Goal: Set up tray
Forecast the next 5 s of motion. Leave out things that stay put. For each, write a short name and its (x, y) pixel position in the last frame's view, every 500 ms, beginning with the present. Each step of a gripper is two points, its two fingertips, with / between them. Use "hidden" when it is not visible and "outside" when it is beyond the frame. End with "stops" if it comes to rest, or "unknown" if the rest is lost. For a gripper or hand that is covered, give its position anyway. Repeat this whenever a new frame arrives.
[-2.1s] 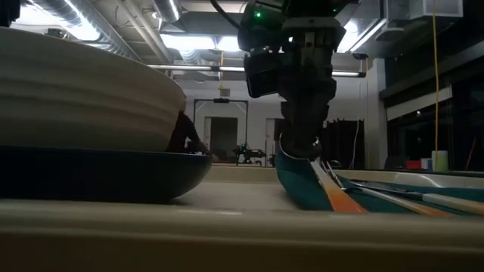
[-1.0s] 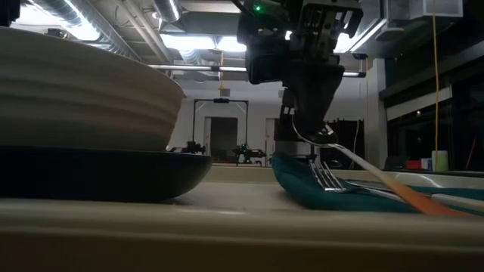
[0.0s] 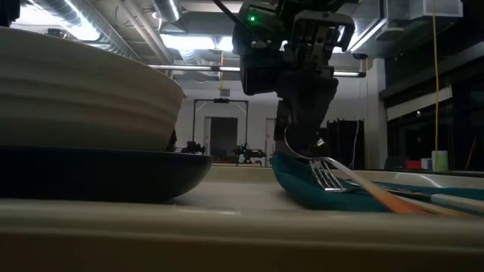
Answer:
spoon with orange handle: (349, 173) (346, 179) (346, 182) (345, 185) (342, 188) (341, 191) stops
robot's right gripper: (303, 150)/(303, 151) (303, 153)/(301, 158) (303, 152)/(300, 159) (301, 151)/(298, 158) (300, 151)/(298, 158) (296, 152)/(294, 159) (218, 62)/(218, 64) outside outside outside outside

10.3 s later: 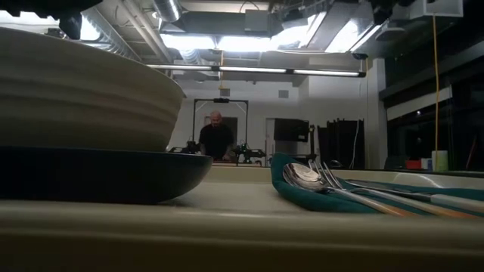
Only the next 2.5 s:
robot's left gripper: outside (105, 1)/(105, 1) (104, 12)/(104, 12) (112, 37)/(112, 37) (121, 60)/(121, 60) (121, 68)/(121, 68)
robot's right gripper: outside (380, 1)/(379, 1) (379, 38)/(379, 38) (378, 49)/(378, 49) (379, 65)/(379, 65) (380, 75)/(380, 76)

